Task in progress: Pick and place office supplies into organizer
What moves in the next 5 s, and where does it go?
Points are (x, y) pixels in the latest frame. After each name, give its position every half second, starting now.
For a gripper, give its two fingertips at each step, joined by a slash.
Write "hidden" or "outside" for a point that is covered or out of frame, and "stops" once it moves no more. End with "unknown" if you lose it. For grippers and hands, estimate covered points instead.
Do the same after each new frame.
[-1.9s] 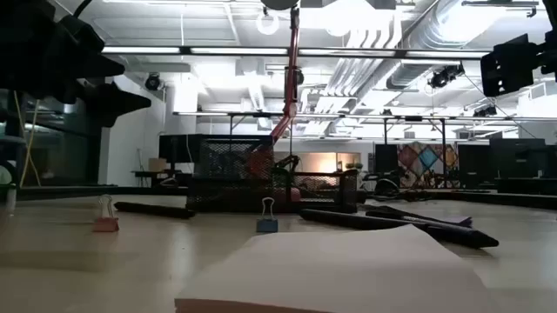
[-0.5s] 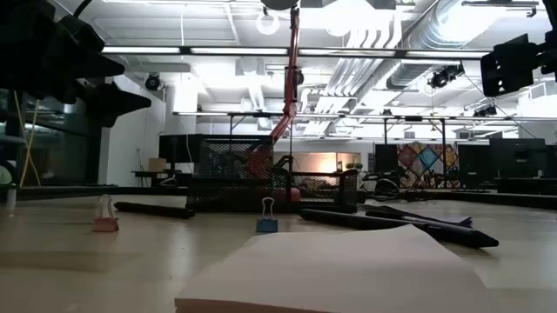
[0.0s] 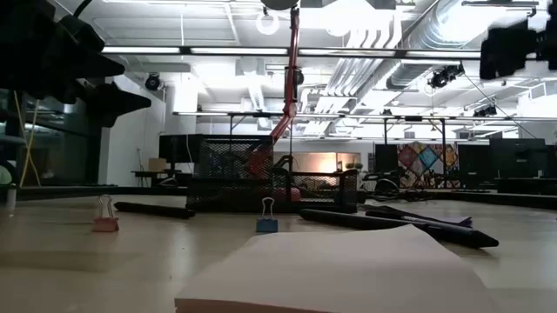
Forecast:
robot's right gripper: outside/(490, 19) outside/(462, 20) (455, 84)/(451, 119) (435, 69)/(442, 103) (531, 135)/(555, 133) outside outside outside outside outside outside

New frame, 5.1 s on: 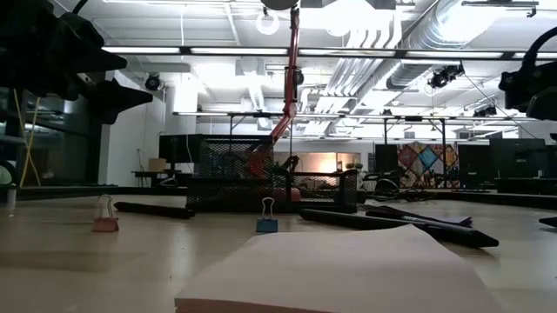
black pen: (551, 222) (547, 222) (537, 211) (520, 201) (468, 147) (389, 100) (328, 79) (286, 75) (249, 77) (222, 86) (220, 101)
robot's right gripper: outside outside (518, 211)/(519, 211) (477, 195)/(478, 195) (414, 130)/(415, 130) (342, 60)/(343, 60) (301, 61)/(302, 61) (257, 55)/(258, 55) (223, 47)/(224, 48) (205, 56)/(206, 56) (202, 68)/(203, 68)

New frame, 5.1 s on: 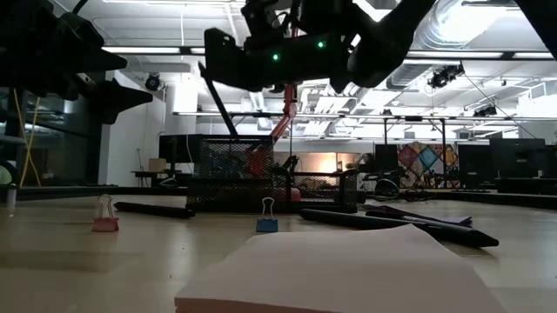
black pen: (219, 103) (221, 124) (230, 163) stops
black pen: (435, 230) (435, 230) (435, 230) (435, 230) (435, 230) (435, 230) (435, 230) (435, 230) (438, 229) (441, 229) (448, 228)
robot's right gripper: (203, 76)/(204, 76) (200, 91)/(205, 92) (201, 94)/(209, 96) (223, 77)/(232, 78) (268, 92)/(278, 95) (280, 106)/(292, 111) (274, 145)/(287, 152) (279, 167)/(293, 174) (302, 196)/(323, 203) (309, 217)/(327, 219) (320, 222)/(328, 222)

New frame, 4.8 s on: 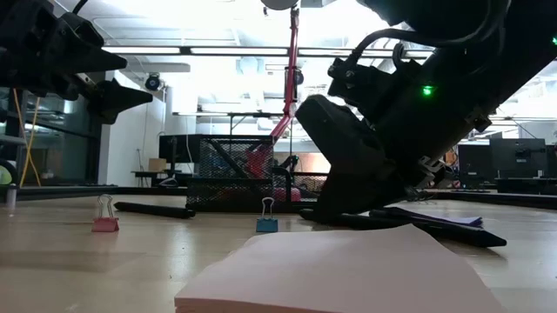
black pen: (364, 223) (362, 221) (353, 211) (309, 143) (264, 85) (219, 69) (201, 59) (247, 79) (236, 103) (233, 125) (235, 144)
black pen: (441, 229) (458, 228) stops
robot's right gripper: (315, 219)/(328, 219) (323, 221)/(324, 221) (309, 205)/(311, 205) (252, 111)/(254, 111) (219, 79)/(221, 79) (183, 75)/(185, 75) (177, 37)/(178, 38) (233, 57)/(234, 58) (221, 84)/(222, 85) (206, 111)/(209, 112) (202, 101)/(210, 105)

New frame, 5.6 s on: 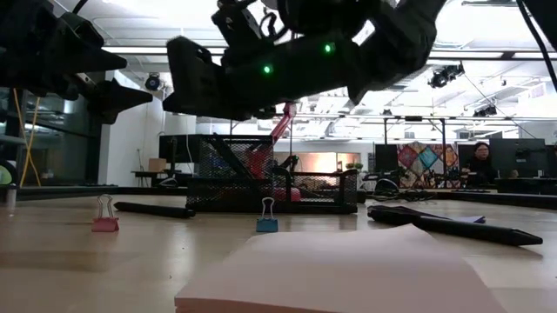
black pen: (154, 210) (154, 210) (154, 210) (154, 210) (157, 210) (164, 209) (165, 209) (165, 209) (164, 209) (163, 158) (163, 107)
robot's right gripper: (164, 105)/(178, 108) (155, 133)/(171, 139) (143, 166)/(160, 170) (142, 179)/(161, 182) (140, 201)/(160, 200) (155, 202)/(173, 199) (166, 194)/(184, 189) (170, 211)/(188, 207) (168, 216)/(170, 216) (140, 192)/(143, 192) (173, 96)/(176, 97)

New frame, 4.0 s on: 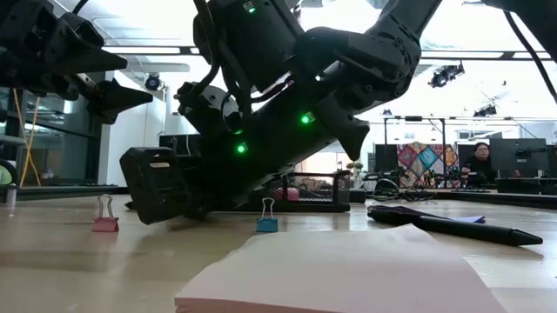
black pen: (164, 209) (163, 158) (163, 107) (214, 94) (257, 110) (261, 114) (259, 115) (258, 138) (261, 139) (261, 139) (260, 144)
robot's right gripper: (168, 216)/(170, 216) (140, 192)/(143, 192) (173, 96)/(176, 97) (236, 85)/(238, 85) (272, 96)/(274, 97) (271, 99)/(273, 100) (271, 101)/(273, 103) (265, 113)/(270, 117) (260, 105)/(270, 111) (293, 81)/(301, 82) (304, 134)/(304, 134)

